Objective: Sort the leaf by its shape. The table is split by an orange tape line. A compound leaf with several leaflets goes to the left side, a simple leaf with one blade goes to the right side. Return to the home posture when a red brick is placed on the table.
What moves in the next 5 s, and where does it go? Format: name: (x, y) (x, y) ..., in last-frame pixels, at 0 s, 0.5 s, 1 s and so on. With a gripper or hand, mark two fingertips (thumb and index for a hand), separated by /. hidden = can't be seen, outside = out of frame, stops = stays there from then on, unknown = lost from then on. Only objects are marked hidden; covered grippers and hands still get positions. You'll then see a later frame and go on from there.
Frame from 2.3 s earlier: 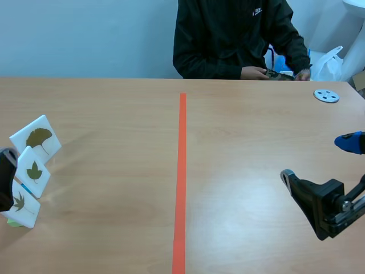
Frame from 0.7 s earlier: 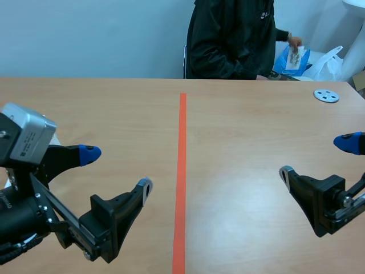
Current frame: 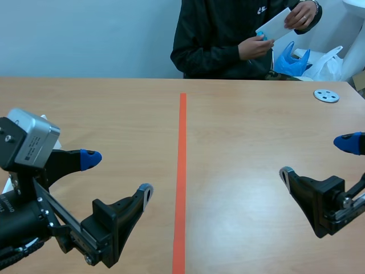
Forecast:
white card with branching lobed leaf: (276, 26) (257, 26) (188, 126) (186, 168) (185, 174) (185, 174) (185, 174) (185, 174) (185, 174) (184, 174) (180, 176)
hand on the left: (263, 36)/(274, 41) (238, 33)/(246, 39) (174, 134)/(170, 150) (191, 160)/(168, 174) (244, 103)/(235, 110) (269, 76)/(270, 79) stops
hand on the right: (287, 20)/(286, 26) (298, 52)/(294, 61) outside outside outside outside outside outside outside outside outside
robot's right gripper: (286, 174)/(335, 146) (286, 174)/(335, 146) (285, 173)/(335, 145) (285, 174)/(335, 146) (286, 176)/(335, 148) (267, 179)/(309, 151) (226, 187)/(258, 157) (180, 207)/(209, 171) (164, 204)/(193, 166) (175, 188)/(188, 173) (181, 183)/(183, 181)

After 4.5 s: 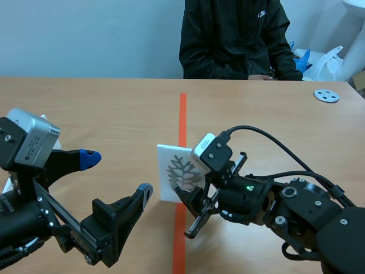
white card with branching lobed leaf: (184, 174) (180, 176) (197, 145) (260, 135) (323, 124) (335, 120) (314, 120) (305, 128) (306, 134) stops
hand on the left: (270, 77)/(272, 79) (270, 77)/(272, 79) (270, 77)/(272, 79) (270, 77)/(272, 79) (270, 77)/(272, 79) (270, 77)/(272, 79) (270, 77)/(272, 79) (268, 77)/(271, 80) (267, 78)/(269, 81) (270, 75)/(273, 78) (270, 66)/(274, 70)
hand on the right: outside outside outside outside outside outside (320, 46)/(325, 49) outside outside outside (291, 32)/(296, 27)
robot's right gripper: (175, 188)/(188, 173) (181, 183)/(183, 181) (193, 156)/(195, 155) (268, 115)/(270, 114) (347, 113)/(350, 113) (343, 120)/(346, 121) (305, 121)/(307, 121) (300, 134)/(305, 134) (293, 128)/(315, 128) (311, 75)/(354, 75) (299, 99)/(349, 90)

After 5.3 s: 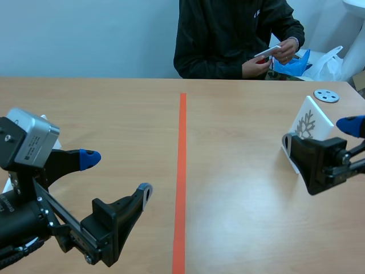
white card with straight fern and red base: (267, 53) (256, 50) (197, 76) (191, 129) (184, 182) (184, 182) (184, 182) (184, 182) (184, 182) (182, 183) (179, 189)
hand on the left: (264, 56)/(271, 62) (247, 56)/(255, 57) (193, 86)/(201, 98) (198, 122)/(191, 128) (203, 158)/(182, 158) (267, 52)/(269, 61) (265, 66)/(268, 76) (266, 66)/(268, 77) (267, 67)/(268, 77) (268, 68)/(268, 77) (268, 70)/(268, 79)
hand on the right: (274, 51)/(278, 47) (283, 75)/(290, 81) outside outside outside outside (267, 66)/(258, 78) (268, 67)/(260, 78) (269, 68)/(261, 78) (269, 69)/(262, 78) (270, 72)/(266, 78)
robot's right gripper: (287, 141)/(336, 127) (267, 176)/(315, 162) (243, 184)/(290, 168) (243, 183)/(291, 167) (243, 183)/(291, 167) (244, 175)/(292, 156) (215, 178)/(257, 149) (188, 191)/(222, 160) (157, 206)/(189, 173) (164, 206)/(183, 185) (170, 205)/(180, 194)

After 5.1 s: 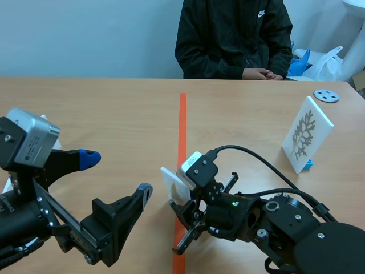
white card with straight fern and red base: (178, 191) (213, 179) (249, 167) (282, 162) (303, 160) (307, 161) (314, 163) (315, 167) stops
white card with curved fern and yellow base: hidden hidden hidden hidden hidden hidden hidden (298, 26) (282, 35) (272, 41) (266, 45)
hand on the left: (269, 71)/(268, 79) (268, 71)/(269, 78) (268, 70)/(269, 77) (267, 70)/(270, 77) (269, 71)/(271, 78) (272, 73)/(272, 79) (273, 73)/(272, 79) (273, 72)/(273, 79) (266, 54)/(272, 61) (263, 48)/(272, 54) (257, 50)/(268, 54)
hand on the right: (270, 73)/(267, 78) (271, 74)/(270, 79) (272, 74)/(273, 79) (284, 60)/(289, 64) (302, 40)/(310, 41) (278, 74)/(284, 78) (279, 73)/(284, 77) (294, 34)/(299, 31) (286, 31)/(286, 34) (280, 36)/(276, 42) (280, 39)/(274, 50)
robot's right gripper: (171, 204)/(179, 195) (181, 187)/(183, 184) (221, 158)/(224, 156) (280, 169)/(283, 168) (291, 173)/(294, 173) (297, 169)/(300, 169) (307, 169)/(310, 169) (306, 169)/(312, 169) (298, 168)/(319, 169) (293, 149)/(325, 149) (325, 127)/(363, 126)

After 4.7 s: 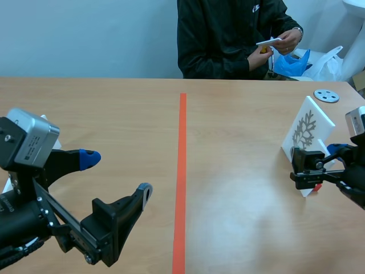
white card with curved fern and yellow base: (269, 43) (265, 46) (248, 42) (226, 92) (204, 142) (182, 192) stops
hand on the left: (262, 47)/(273, 53) (254, 52)/(265, 54) (242, 49)/(250, 54) (230, 89)/(227, 92) (218, 128)/(205, 129) (205, 168)/(182, 167) (263, 62)/(268, 71) (265, 68)/(266, 77) stops
hand on the right: (278, 38)/(273, 44) (281, 39)/(274, 54) (283, 80)/(287, 82) outside outside outside (274, 79)/(278, 82) (258, 70)/(263, 78) stops
robot's right gripper: (294, 151)/(328, 149) (315, 128)/(355, 122) (292, 153)/(339, 139) (287, 159)/(338, 145) (242, 175)/(292, 161) (241, 172)/(292, 157) (223, 181)/(272, 159) (195, 187)/(240, 156) (179, 198)/(216, 167) (162, 220)/(194, 182) (163, 220)/(192, 184)

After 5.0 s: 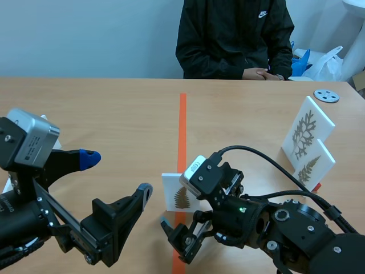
white card with curved fern and yellow base: (182, 192) (181, 193) (186, 196) (205, 167) (250, 164) (296, 177) (315, 185) (316, 188) (317, 191) stops
red and green toy brick: hidden hidden hidden hidden hidden hidden hidden hidden (300, 53) (294, 58) (285, 66)
hand on the right: (258, 72)/(265, 79) (258, 72)/(265, 79) (258, 73)/(265, 80) (259, 73)/(265, 80) (272, 70)/(277, 77) (304, 61)/(303, 69) (314, 56)/(313, 63) (308, 53)/(312, 58) (302, 50)/(310, 54) (295, 55)/(304, 58) (288, 65)/(296, 68)
robot's right gripper: (163, 220)/(192, 184) (177, 207)/(184, 199) (187, 204)/(190, 201) (196, 159)/(198, 156) (252, 175)/(255, 174) (295, 190)/(298, 189) (310, 195)/(314, 195) (307, 200)/(313, 200) (304, 199)/(319, 199) (315, 176)/(332, 174) (319, 134)/outside

